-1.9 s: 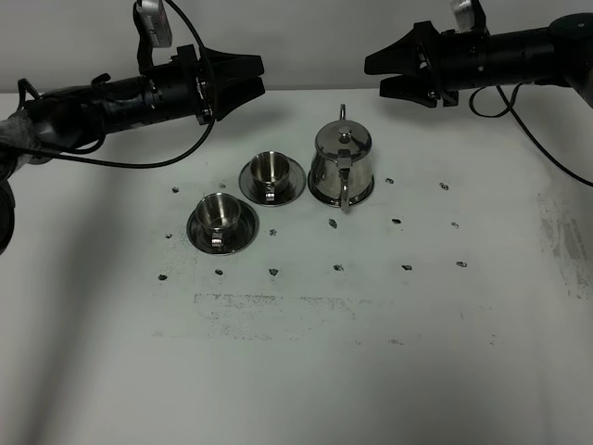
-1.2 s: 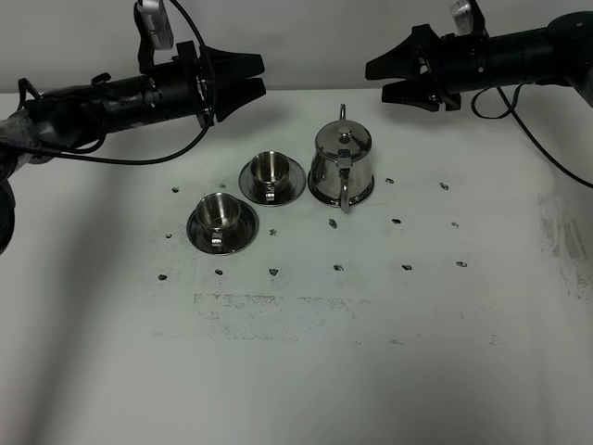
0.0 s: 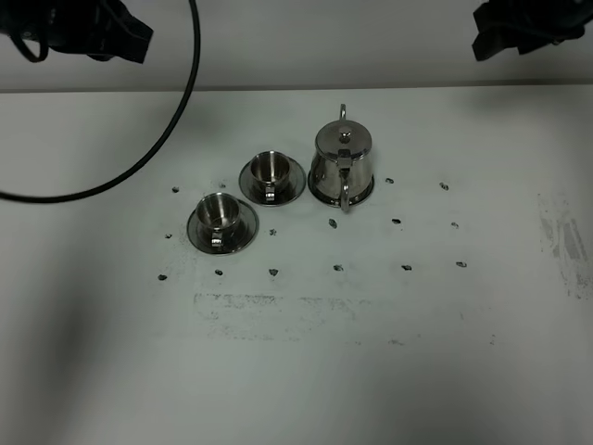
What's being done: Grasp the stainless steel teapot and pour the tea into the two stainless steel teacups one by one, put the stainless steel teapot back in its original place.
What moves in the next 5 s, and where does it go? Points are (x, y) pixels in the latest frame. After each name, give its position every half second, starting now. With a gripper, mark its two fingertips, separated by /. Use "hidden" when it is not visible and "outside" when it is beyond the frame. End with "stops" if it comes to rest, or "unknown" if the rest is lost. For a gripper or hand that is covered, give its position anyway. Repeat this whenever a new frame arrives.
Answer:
left gripper: (151, 34)/(145, 56) (21, 22)/(24, 66) outside outside outside outside outside outside outside outside outside
right gripper: (475, 50)/(517, 46) (491, 111)/(521, 112) (406, 144)/(442, 154) (371, 157)/(408, 168) (340, 177)/(378, 187) (319, 202)/(357, 208) (317, 201)/(355, 207) (315, 200)/(353, 205) (305, 206)/(340, 215) (298, 204)/(332, 214) (302, 200)/(336, 208)

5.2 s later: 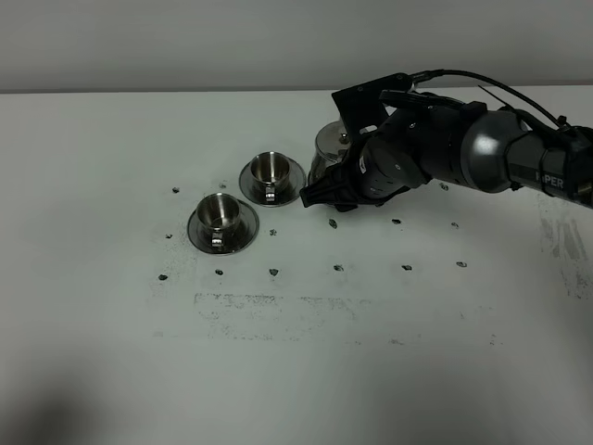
right gripper: (304, 197)/(338, 205) (315, 193)/(343, 200) (326, 194)/(357, 199) (319, 191)/(354, 193) (316, 174)/(350, 181) (316, 154)/(347, 167) (321, 166)/(354, 174) (327, 171)/(358, 177) (328, 171)/(358, 176) (329, 171)/(360, 174) (331, 171)/(361, 172)

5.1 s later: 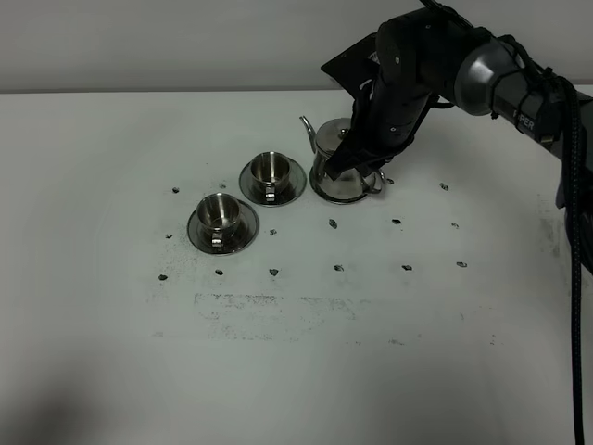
stainless steel teapot: (342, 159) (328, 134) (296, 141) (279, 167) (276, 188) (283, 194) (290, 199) (289, 196) (288, 187) (290, 187) (293, 184)
right gripper: (331, 172)/(361, 172) (328, 153)/(356, 149) (321, 169)/(339, 158) (320, 196)/(330, 181) (321, 216)/(328, 199) (326, 222)/(331, 202) (329, 227)/(334, 206) (327, 226)/(332, 204) (326, 218)/(332, 194) (329, 216)/(333, 192) (333, 213)/(336, 188)

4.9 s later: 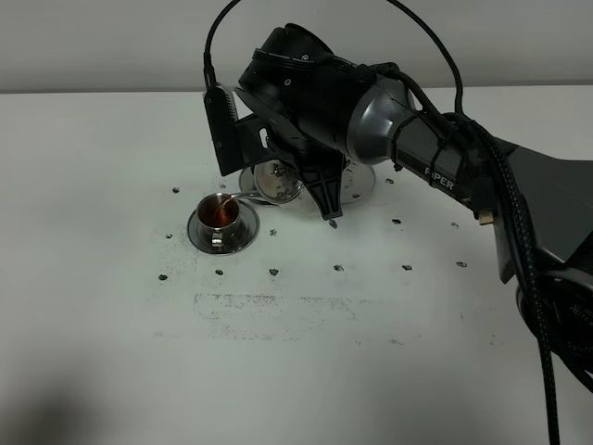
stainless steel teapot: (292, 184) (295, 181) (296, 177) (295, 179) (293, 180) (292, 184) (285, 186) (278, 197) (280, 248) (283, 259) (302, 213)
right gripper: (332, 214)/(335, 189) (335, 209)/(338, 184) (336, 206)/(339, 180) (334, 208)/(337, 182) (332, 209)/(336, 183) (332, 214)/(335, 189) (322, 225)/(330, 201) (310, 247)/(324, 222) (296, 305)/(318, 283) (298, 315)/(319, 293) (328, 264)/(344, 241)

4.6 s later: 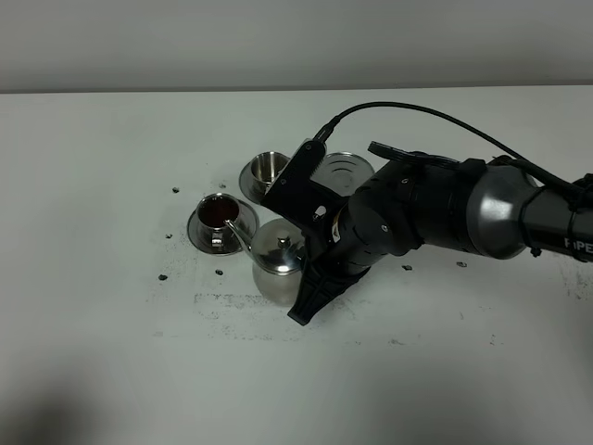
stainless steel teapot: (284, 261) (307, 200) (324, 154) (332, 143) (341, 144) (339, 143) (341, 138) (341, 135) (339, 133) stops
right gripper: (298, 317)/(320, 295) (335, 250)/(350, 228) (365, 196)/(373, 175) (379, 174)/(382, 155) (389, 172)/(390, 151) (388, 172)/(387, 148) (391, 166)/(388, 142) (391, 163)/(387, 138) (389, 161)/(384, 136) (388, 159)/(382, 134) (391, 155)/(383, 130)

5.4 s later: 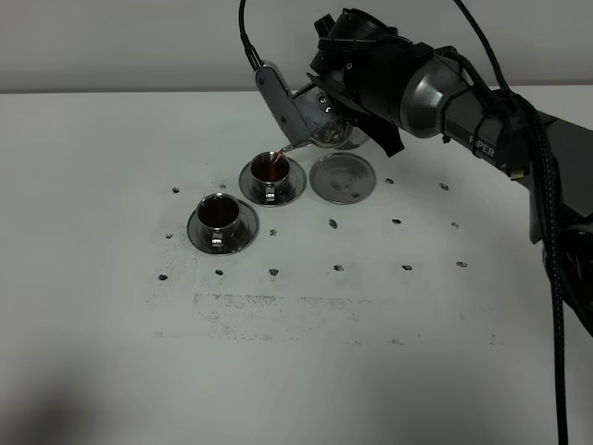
stainless steel teapot: (342, 126) (340, 129) (338, 132) (335, 135) (328, 137) (314, 139) (303, 161) (302, 192) (314, 187) (336, 154) (353, 129)
right gripper: (395, 150)/(385, 126) (392, 153)/(384, 129) (390, 156)/(382, 133) (387, 159)/(381, 136) (380, 166)/(377, 144) (338, 173)/(355, 158) (301, 195)/(333, 186) (293, 223)/(326, 217) (302, 216)/(335, 212) (324, 180)/(356, 177) (340, 153)/(372, 151)

